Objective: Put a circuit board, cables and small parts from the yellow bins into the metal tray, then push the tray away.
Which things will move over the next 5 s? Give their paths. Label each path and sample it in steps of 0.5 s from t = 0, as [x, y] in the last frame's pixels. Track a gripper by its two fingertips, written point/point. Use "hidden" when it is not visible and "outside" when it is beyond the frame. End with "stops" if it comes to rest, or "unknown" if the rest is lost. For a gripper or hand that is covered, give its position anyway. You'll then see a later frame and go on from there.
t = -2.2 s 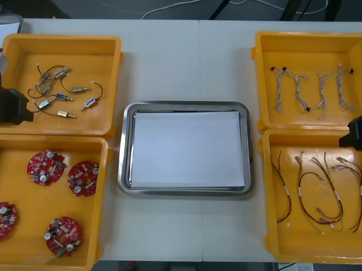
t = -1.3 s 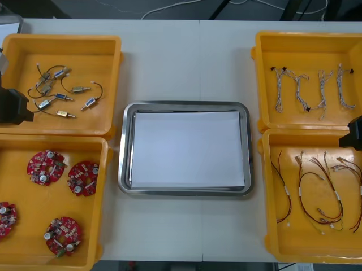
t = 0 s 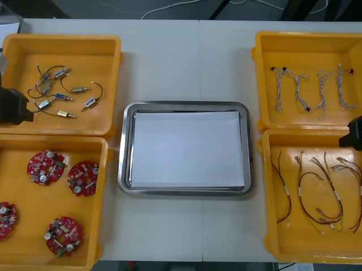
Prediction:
robot's left gripper: [31, 118]/[9, 119] [31, 118]/[9, 119] [31, 118]/[9, 119] [31, 118]/[9, 119] [36, 128]/[15, 130] [18, 151]/outside [11, 179]/outside [11, 188]/outside [5, 196]/outside [3, 199]/outside [9, 209]/outside
robot's right gripper: [341, 145]/outside [341, 145]/outside [341, 145]/outside [341, 145]/outside [341, 147]/outside [356, 177]/outside [351, 186]/outside [352, 191]/outside [337, 195]/[355, 193] [332, 200]/[349, 196] [330, 202]/[347, 199]

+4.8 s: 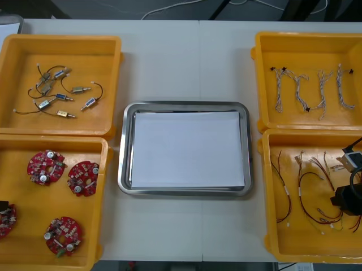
round red circuit board: [0, 220] [0, 220] [0, 220] [0, 221] [13, 218] [27, 215] [35, 214] stops
red and black cable harness: [333, 195] [333, 195] [334, 194] [339, 192] [344, 176] [349, 160] [337, 149] [323, 144] [317, 142] [314, 141] [314, 141]
robot's left gripper: [7, 205]/outside [12, 211]/outside [5, 212]/outside [7, 213]/[1, 213] [22, 213]/[16, 213] [39, 206]/[34, 205] [51, 202]/[38, 200] [47, 204]/[31, 203] [29, 193]/[10, 193] [27, 190]/[8, 199] [24, 193]/[5, 202]
robot's right gripper: [332, 202]/[350, 199] [331, 201]/[346, 199] [338, 200]/[339, 200] [345, 200]/[345, 199] [357, 188]/[357, 187] outside [344, 152]/[344, 152] [329, 151]/[329, 151] [319, 146]/[320, 146] stops

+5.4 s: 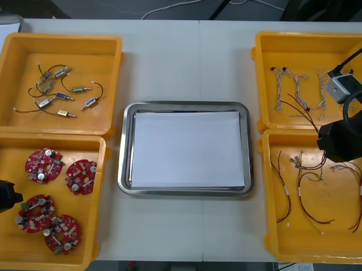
round red circuit board: [36, 214] [36, 214] [36, 214] [34, 216] [32, 218] [33, 201] [42, 174] [79, 152] [111, 149] [134, 151] [147, 155]
robot's left gripper: [21, 199]/[1, 207] [26, 203]/[7, 212] [29, 207]/[9, 215] [24, 212]/[20, 213] [24, 211]/[21, 212] [20, 193]/[17, 194] [37, 166]/[34, 166] [74, 138]/[71, 139] [104, 138]/[101, 138] [123, 143]/[120, 144] [138, 147]/[135, 147]

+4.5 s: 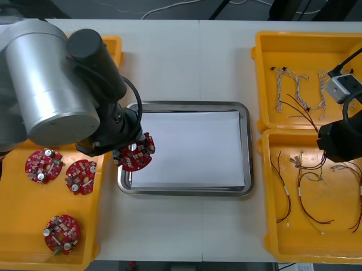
round red circuit board: [134, 151] [147, 155] [156, 155] [154, 164] stops
red and black cable harness: [313, 142] [313, 142] [313, 142] [313, 142] [313, 142] [313, 142] [313, 142] [309, 142] [287, 143] [260, 148] [229, 152]
robot's left gripper: [123, 143]/[120, 144] [138, 147]/[135, 147] [146, 146]/[144, 147] [146, 156]/[144, 156] [144, 156]/[142, 157] [143, 155]/[141, 155] [153, 154]/[135, 157] [141, 144]/[121, 149] [105, 119]/[84, 121] [71, 109]/[50, 114] [55, 103]/[36, 111]
robot's right gripper: [319, 146]/[320, 146] [319, 146]/[320, 146] [319, 146]/[320, 146] [319, 146]/[320, 146] [319, 146]/[320, 146] [319, 146]/[320, 146] [319, 146]/[320, 146] [319, 146]/[320, 146] [302, 149]/[302, 149] [265, 149]/[266, 149] [236, 152]/[236, 152]

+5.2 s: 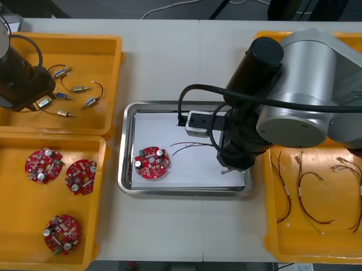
red and black cable harness: [217, 153] [208, 164] [206, 171] [205, 171] [206, 169] stops
small metal solenoid with wire: [61, 113] [61, 113] [61, 113] [61, 113] [61, 113] [61, 113] [60, 113] [59, 113] [57, 113] [63, 110] [81, 102]
robot's left gripper: [53, 98]/[36, 108] [51, 93]/[37, 106] [61, 95]/[49, 108] [65, 101]/[54, 115] [66, 107]/[55, 121] [69, 108]/[57, 121] [67, 108]/[56, 121] [63, 113]/[60, 116] [60, 118]/[57, 121] [57, 106]/[53, 109] [81, 93]/[77, 96]
robot's right gripper: [225, 150]/[225, 150] [218, 160]/[218, 160] [212, 170]/[212, 169] [212, 175]/[211, 157] [218, 170]/[217, 151] [226, 153]/[233, 134] [233, 156]/[249, 144] [268, 140]/[288, 134] [300, 120]/[322, 119] [323, 106]/[345, 109] [330, 100]/[352, 103]

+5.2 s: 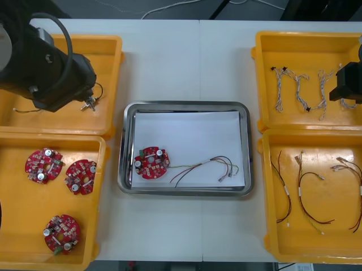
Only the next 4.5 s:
small metal solenoid with wire: [88, 99] [115, 112] [136, 112] [140, 122] [146, 124] [144, 128] stops
white twisted cable: [323, 92] [323, 92] [323, 92] [323, 92] [323, 92] [323, 92] [323, 92] [323, 92] [321, 91] [320, 81]
robot's left gripper: [91, 95]/[86, 98] [118, 110]/[113, 111] [140, 110]/[135, 110] [144, 121]/[140, 120] [151, 123]/[147, 122] [148, 127]/[144, 126] [151, 128]/[142, 126] [158, 130]/[141, 126] [154, 119]/[135, 115] [135, 98]/[116, 96]
robot's right gripper: [332, 99]/[354, 102] [338, 91]/[361, 94] [336, 84]/[356, 86] [334, 83]/[353, 85] [319, 94]/[336, 95] [315, 100]/[332, 100] [312, 96]/[328, 95] [313, 96]/[327, 96] [320, 96]/[320, 96] [318, 82]/[318, 82]

